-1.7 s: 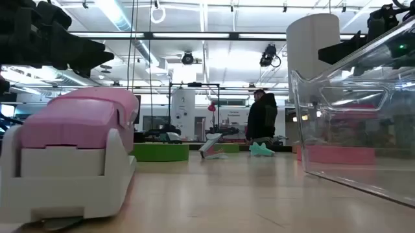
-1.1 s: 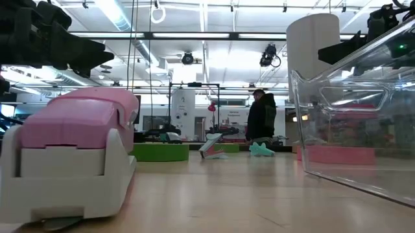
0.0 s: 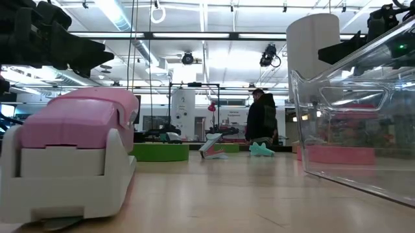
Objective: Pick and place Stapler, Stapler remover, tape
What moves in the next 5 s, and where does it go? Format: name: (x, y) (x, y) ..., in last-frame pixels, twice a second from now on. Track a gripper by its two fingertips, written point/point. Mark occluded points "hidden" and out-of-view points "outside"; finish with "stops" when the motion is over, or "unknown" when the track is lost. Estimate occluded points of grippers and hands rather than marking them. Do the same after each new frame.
pink tape roll: (336, 155) (336, 155) (336, 155) (336, 155) (336, 155) (336, 155) (336, 155) (336, 155) (336, 155) (331, 150) (324, 102)
robot's right gripper: (317, 53)/(317, 58) (317, 53)/(317, 58) (318, 44)/(319, 51) (315, 38)/(316, 47) (292, 50)/(292, 56) (309, 98)/(308, 99) (323, 133)/(320, 128) (321, 147)/(320, 138) (320, 160)/(318, 149) (321, 159)/(320, 157) (303, 112)/(302, 111)

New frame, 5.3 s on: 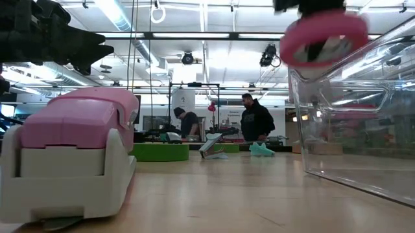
pink tape roll: (324, 40) (359, 26) (394, 13) (406, 17) (406, 113) (407, 172) stops
robot's left gripper: (113, 49)/(105, 40) (113, 51)/(104, 37) (104, 44)/(90, 28) (104, 45)/(89, 28) (104, 45)/(89, 28) (104, 45)/(89, 28) (104, 39)/(89, 22) (110, 45)/(100, 30) (112, 47)/(103, 33) stops
robot's right gripper: (312, 57)/(311, 58) outside outside outside outside (389, 31)/(369, 36) (263, 73)/(265, 68) (207, 85)/(213, 84) (211, 102)/(217, 101) (216, 108)/(222, 107) (204, 96)/(210, 95)

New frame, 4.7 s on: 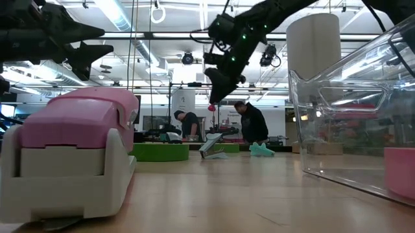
robot's left gripper: (113, 48)/(105, 34) (113, 48)/(105, 34) (116, 53)/(110, 39) (116, 55)/(113, 42) stops
robot's right gripper: (209, 102)/(215, 101) (205, 96)/(212, 96) (215, 110)/(220, 109) (212, 120)/(216, 117) (207, 122)/(210, 120) (215, 140)/(217, 136) (212, 140)/(213, 136) (217, 140)/(219, 136) (218, 140)/(218, 136) (217, 141)/(216, 138) (222, 144)/(221, 141)

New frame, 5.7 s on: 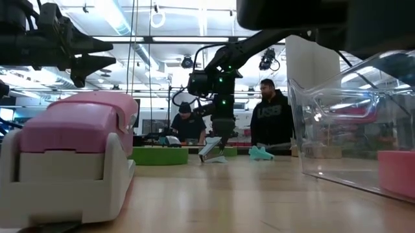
green tape roll: (220, 151) (221, 148) (221, 148) (221, 148) (222, 148) (227, 148) (231, 148) (232, 149) (232, 149) (233, 149) (234, 134)
robot's right gripper: (222, 144)/(222, 143) (223, 134)/(223, 134) (221, 132)/(221, 132) (217, 137)/(220, 134) (213, 146)/(216, 142) (217, 145)/(218, 143) (232, 145)/(232, 144) (229, 143)/(229, 142) (229, 140)/(230, 138) (237, 157)/(237, 152) (237, 141)/(237, 140)

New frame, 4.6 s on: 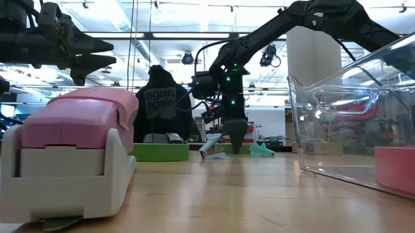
green tape roll: (233, 149) (234, 130) (238, 75) (282, 19) (353, 10) (399, 31) (406, 56) (411, 115) hidden hidden hidden
robot's left gripper: (116, 60)/(113, 48) (116, 60)/(113, 48) (116, 60)/(113, 48) (116, 61)/(114, 47) (115, 59)/(111, 43) (114, 59)/(109, 42) (115, 59)/(110, 43) (115, 60)/(110, 44) (115, 60)/(110, 44) (115, 60)/(110, 44) (114, 72)/(116, 60)
robot's right gripper: (238, 156)/(238, 153) (234, 130)/(234, 130) (239, 70)/(239, 71) outside outside outside outside outside outside/(384, 31) (215, 36)/(219, 49) (190, 46)/(194, 54)

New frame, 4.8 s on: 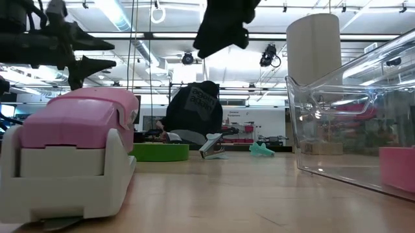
robot's left gripper: (116, 63)/(115, 49) (104, 95)/(110, 87) (98, 125)/(111, 118) (102, 135)/(117, 129) (102, 140)/(120, 135) (106, 146)/(113, 145) (119, 147)/(121, 146) (101, 100)/(102, 97) outside outside outside
robot's right gripper: (196, 48)/(200, 56) (183, 45)/(185, 50) (173, 63)/(176, 66) (169, 60)/(171, 64) stops

